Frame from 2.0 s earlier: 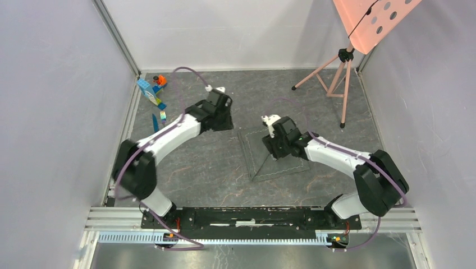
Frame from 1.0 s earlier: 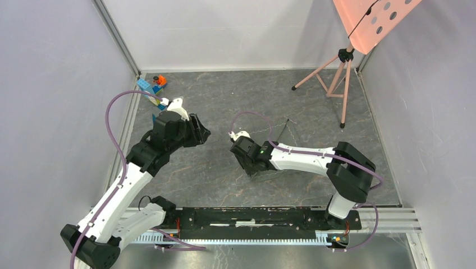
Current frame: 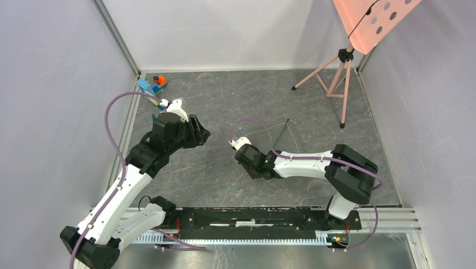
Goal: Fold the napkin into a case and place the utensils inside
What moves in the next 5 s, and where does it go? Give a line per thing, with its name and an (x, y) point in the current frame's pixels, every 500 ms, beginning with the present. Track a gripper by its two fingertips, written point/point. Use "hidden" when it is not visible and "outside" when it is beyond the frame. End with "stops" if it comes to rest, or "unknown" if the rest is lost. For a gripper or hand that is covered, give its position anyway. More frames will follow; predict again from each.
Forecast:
grey cloth napkin: (269, 148) (271, 147) (270, 147) (267, 148) (223, 157) (192, 169) (217, 163) (218, 159) (219, 157) (221, 156) (226, 156)
robot's left gripper: (199, 134)/(209, 133) (218, 150)/(229, 143) (242, 156)/(251, 145) (244, 147)/(244, 147) (193, 142)/(193, 142) (205, 143)/(205, 143) (232, 135)/(238, 135) (219, 121)/(238, 121) (214, 138)/(229, 135) (210, 141)/(222, 135) (207, 144)/(219, 138)
robot's right gripper: (253, 170)/(254, 169) (258, 169)/(258, 169) (259, 169)/(259, 169) (257, 170)/(257, 170) (200, 179)/(200, 179) (219, 172)/(219, 172) (247, 167)/(250, 167) (252, 166)/(262, 161) (247, 153)/(259, 148) (260, 154)/(262, 153) (265, 155)/(274, 151)

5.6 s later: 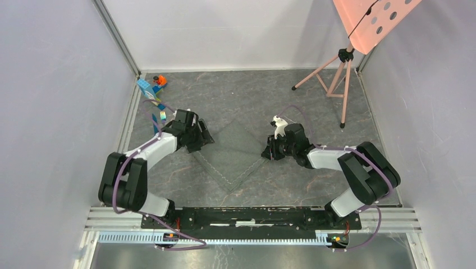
grey cloth napkin: (232, 155) (232, 154) (240, 151) (246, 150) stops
robot's left gripper: (201, 148)/(213, 141) (197, 151)/(210, 144) (200, 147)/(213, 141) (194, 127)/(211, 120) (195, 137)/(212, 131) (221, 140)/(234, 133) (249, 123)/(259, 116) (248, 123)/(259, 116) (202, 108)/(218, 102) (181, 142)/(199, 135) (181, 144)/(199, 137)
robot's right gripper: (263, 154)/(265, 153) (260, 154)/(263, 153) (271, 148)/(274, 147) (251, 152)/(261, 144) (251, 175)/(255, 172) (248, 175)/(254, 171) (248, 178)/(253, 175) (249, 180)/(255, 176) (236, 183)/(245, 169) (242, 190)/(250, 178) (247, 179)/(247, 179)

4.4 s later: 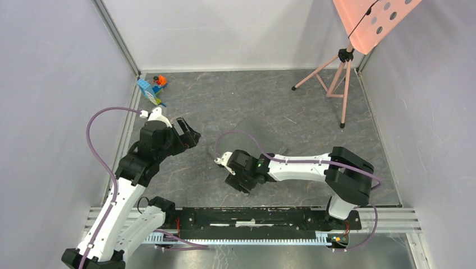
grey cloth napkin: (247, 150) (247, 150) (248, 145) (248, 144) (251, 145) (256, 146) stops
robot's left gripper: (181, 142)/(199, 134) (180, 143)/(198, 136) (205, 163)/(219, 151) (216, 163)/(224, 150) (219, 146)/(220, 144) (235, 131)/(236, 131) (239, 134)/(239, 133) (238, 135)/(239, 135) (238, 134)/(246, 128) (235, 130)/(235, 130) (235, 135)/(235, 135)
robot's right gripper: (242, 190)/(249, 178) (247, 180)/(247, 179) (249, 172)/(249, 172) (252, 171)/(252, 171) (255, 171)/(255, 171) (263, 164)/(263, 164) (266, 165)/(267, 165) (263, 163)/(270, 159) (269, 160)/(269, 160) (269, 160)/(269, 160) (262, 151)/(270, 147)

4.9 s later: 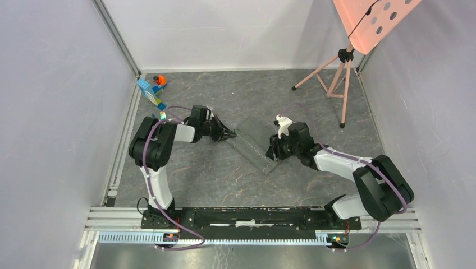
grey cloth napkin: (255, 146) (255, 146) (255, 146) (255, 146) (255, 146) (255, 146) (255, 155) (253, 164) (251, 169) (254, 169) (256, 169)
robot's left gripper: (235, 135)/(235, 135) (235, 135)/(235, 135) (236, 135)/(236, 135) (236, 132)/(237, 131) (239, 129)/(240, 128) (236, 129)/(240, 124) (221, 141)/(230, 135) (209, 161)/(220, 155) (230, 147)/(241, 141) (251, 137)/(264, 135) (263, 181)/(278, 191)
robot's right gripper: (266, 154)/(272, 151) (231, 149)/(236, 145) (252, 170)/(256, 166) (262, 168)/(266, 165) (261, 161)/(264, 160) (263, 159)/(267, 156) (271, 155)/(275, 154) (234, 180)/(241, 176) (269, 158)/(280, 154) (284, 158)/(296, 155) (293, 161)/(312, 158)

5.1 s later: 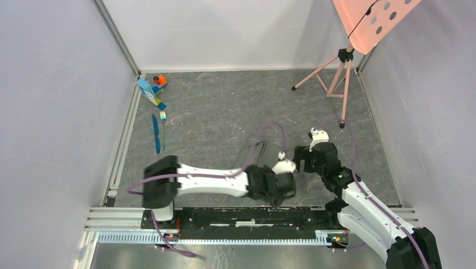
robot's left gripper: (262, 188)/(277, 198) (258, 191)/(269, 200) (262, 190)/(263, 191) (262, 187)/(262, 187) (260, 186)/(260, 186) (259, 185)/(259, 185) (257, 186)/(257, 186) (255, 185)/(255, 185) (256, 183)/(256, 183) (256, 185)/(256, 185) (258, 186)/(258, 186)
robot's right gripper: (293, 161)/(312, 159) (294, 160)/(312, 159) (286, 166)/(303, 165) (274, 165)/(284, 169) (266, 172)/(273, 176) (268, 165)/(276, 168) (271, 159)/(277, 162) (269, 157)/(276, 161) (267, 167)/(274, 171) (263, 171)/(266, 174) (264, 173)/(265, 173)

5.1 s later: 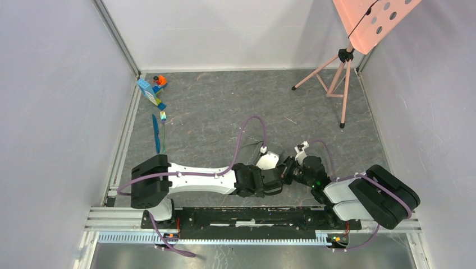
robot's right gripper: (264, 173)/(264, 173) (265, 170)/(265, 170) (266, 171)/(266, 171) (266, 171)/(266, 171) (267, 168)/(271, 172) (271, 161)/(276, 166) (271, 159)/(275, 162) (270, 157)/(276, 160) (269, 152)/(278, 157) (271, 149)/(284, 150) (271, 154)/(284, 154)

